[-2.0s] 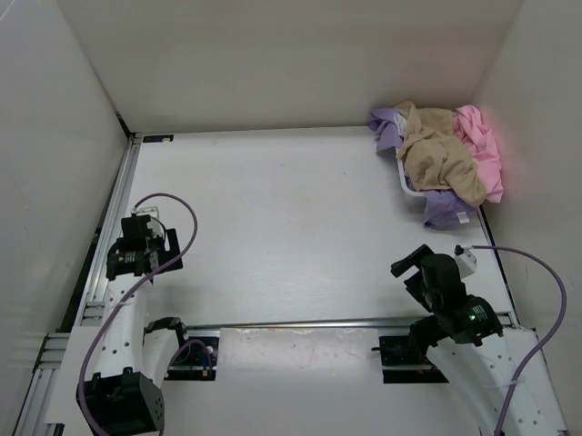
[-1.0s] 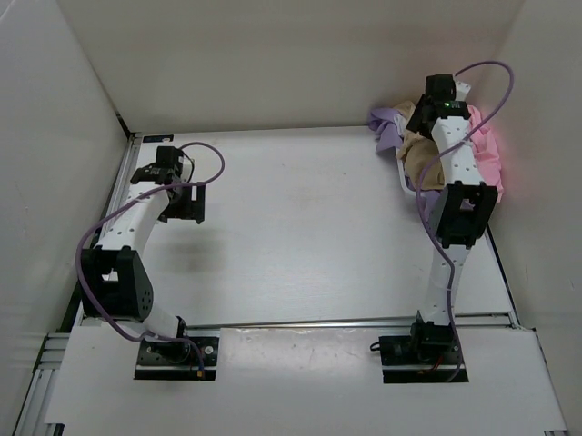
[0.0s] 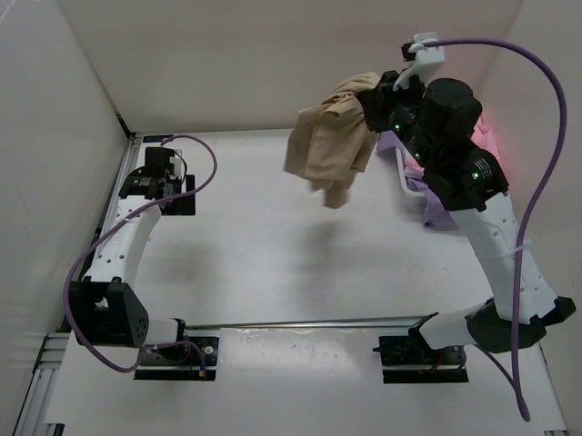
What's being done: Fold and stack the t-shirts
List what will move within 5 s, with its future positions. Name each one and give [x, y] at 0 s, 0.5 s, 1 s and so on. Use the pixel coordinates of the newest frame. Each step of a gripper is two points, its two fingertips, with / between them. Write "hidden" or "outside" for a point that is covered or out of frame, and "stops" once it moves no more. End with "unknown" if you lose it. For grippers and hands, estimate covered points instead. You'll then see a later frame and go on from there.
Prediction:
tan t-shirt: [334, 134] [294, 190] [280, 210] [280, 210] [280, 210] [268, 202] [285, 177] [281, 187] [274, 211] [273, 220] [271, 224]
robot's left gripper: [154, 212]/[185, 211] [147, 200]/[179, 199] [188, 230]/[214, 238] [202, 243]/[207, 244] [203, 240]/[203, 240] [160, 196]/[160, 196] [97, 127]/[97, 127] [118, 106]/[118, 106] [172, 158]/[172, 158] [172, 175]/[172, 175] [171, 189]/[174, 190]
robot's right gripper: [362, 92]/[363, 92] [305, 140]/[332, 149] [332, 199]/[360, 206] [323, 201]/[341, 206] [335, 212]/[337, 213] [369, 163]/[369, 163] [475, 120]/[475, 120] [449, 67]/[449, 67] [363, 132]/[363, 132] [356, 160]/[356, 160] [356, 167]/[356, 167]

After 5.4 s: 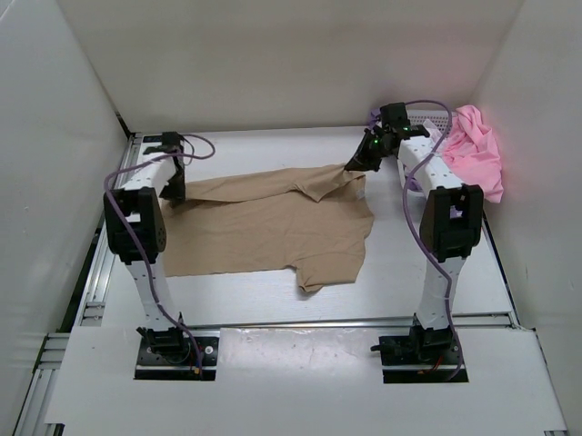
tan t-shirt: [269, 226] [269, 226] [269, 226] [269, 226] [267, 225] [265, 228] [263, 230] [253, 233] stops
robot's left gripper: [156, 205]/[171, 206] [162, 210]/[171, 208] [166, 212]/[180, 210] [173, 214]/[173, 214] [156, 204]/[156, 204] [150, 204]/[150, 204] [146, 228]/[158, 231] [136, 205]/[154, 208] [265, 182]/[276, 188] [284, 201]/[292, 206] [288, 207]/[296, 213]
robot's right gripper: [346, 168]/[346, 168] [344, 170]/[344, 170] [342, 174]/[342, 174] [342, 175]/[342, 175] [337, 151]/[337, 151] [336, 184]/[336, 184] [339, 190]/[340, 190] [348, 198]/[357, 203] [337, 205]/[345, 209] stops

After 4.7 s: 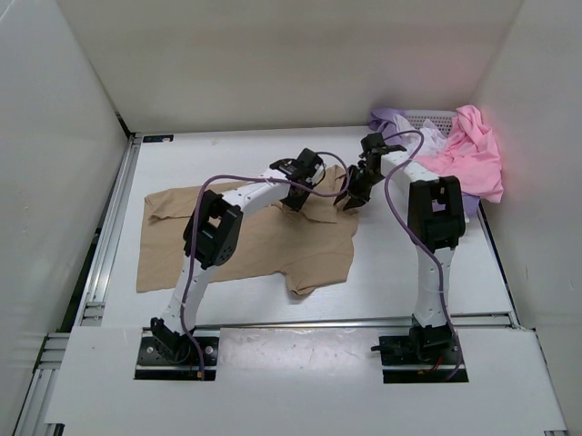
robot's left gripper: [285, 203]/[293, 208] [292, 211]/[298, 215] [291, 217]/[298, 222] [293, 217]/[296, 219] [293, 218]/[293, 218] [288, 222]/[288, 222] [283, 223]/[283, 223] [238, 192]/[255, 199] [144, 207]/[160, 205] [133, 199]/[145, 196] [147, 205]/[147, 205]
robot's right gripper: [335, 204]/[343, 209] [334, 207]/[343, 212] [334, 210]/[342, 215] [331, 212]/[338, 216] [336, 211]/[342, 214] [335, 213]/[335, 213] [338, 212]/[338, 212] [336, 199]/[351, 204] [345, 235]/[361, 241] [341, 241]/[355, 247] [346, 246]/[348, 247]

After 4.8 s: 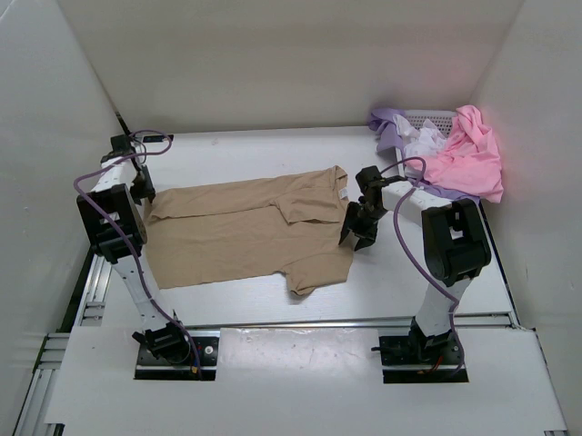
tan t-shirt: [253, 233] [256, 231] [257, 231] [261, 231] [267, 231] [267, 231] [267, 231] [267, 231] [266, 230] [267, 231] [264, 220]
robot's left gripper: [142, 203]/[150, 201] [143, 199]/[143, 199] [149, 206]/[158, 203] [148, 203]/[157, 201] [162, 201]/[172, 199] [158, 188]/[169, 186] [161, 204]/[170, 202] [168, 206]/[168, 206] [157, 191]/[158, 191] [140, 211]/[159, 208] [153, 243]/[170, 241]
robot's right gripper: [341, 243]/[354, 248] [354, 245]/[354, 245] [356, 245]/[356, 245] [360, 247]/[360, 247] [368, 247]/[368, 247] [369, 249]/[369, 249] [368, 249]/[368, 249] [369, 251]/[369, 251] [369, 251]/[369, 251] [361, 246]/[372, 249] [344, 240]/[344, 240]

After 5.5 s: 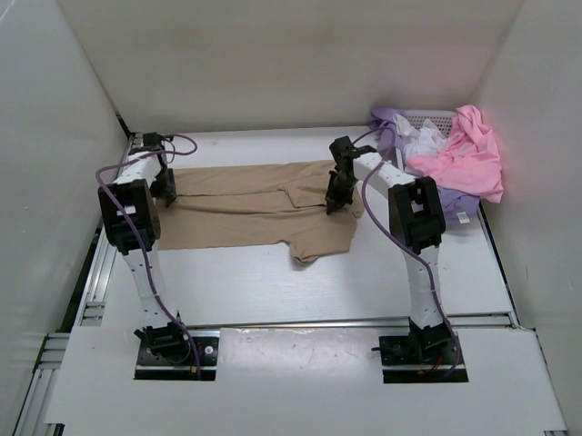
robot's left gripper: [149, 206]/[167, 205] [136, 219]/[159, 214] [139, 236]/[152, 232] [148, 237]/[148, 237] [149, 241]/[149, 241] [149, 242]/[149, 242] [146, 239]/[146, 239] [147, 240]/[147, 240] [147, 241]/[147, 241] [146, 243]/[146, 243] [133, 251]/[150, 246]
robot's right gripper: [329, 212]/[329, 212] [332, 213]/[350, 218] [331, 237]/[349, 242] [340, 247]/[348, 250] [321, 258]/[335, 266] [335, 246]/[335, 246] [302, 210]/[311, 215] [332, 233]/[344, 236] [324, 231]/[336, 233] [329, 231]/[329, 231] [343, 268]/[343, 268]

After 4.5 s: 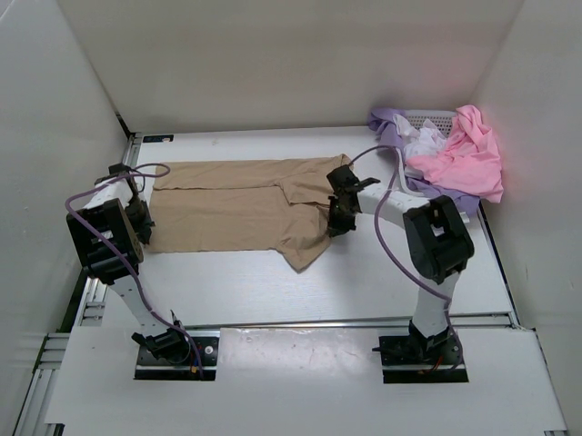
tan t-shirt: [250, 208] [254, 212] [254, 212] [254, 209] [256, 199] [254, 195] stops
robot's left gripper: [146, 243]/[146, 243] [131, 252]/[148, 246] [143, 258]/[150, 255] [148, 259]/[148, 259] [148, 234]/[148, 234] [150, 212]/[150, 212] [148, 201]/[148, 201] [139, 199]/[156, 197] [122, 203]/[149, 197] [137, 220]/[164, 215] [156, 213]/[156, 213]
robot's right gripper: [332, 235]/[332, 235] [343, 268]/[343, 268] [345, 268]/[345, 268] [348, 216]/[348, 216] [347, 193]/[347, 193] [342, 176]/[342, 176] [340, 169]/[340, 169] [335, 166]/[348, 172] [344, 186]/[363, 194] [341, 219]/[359, 226] [346, 218]/[346, 218]

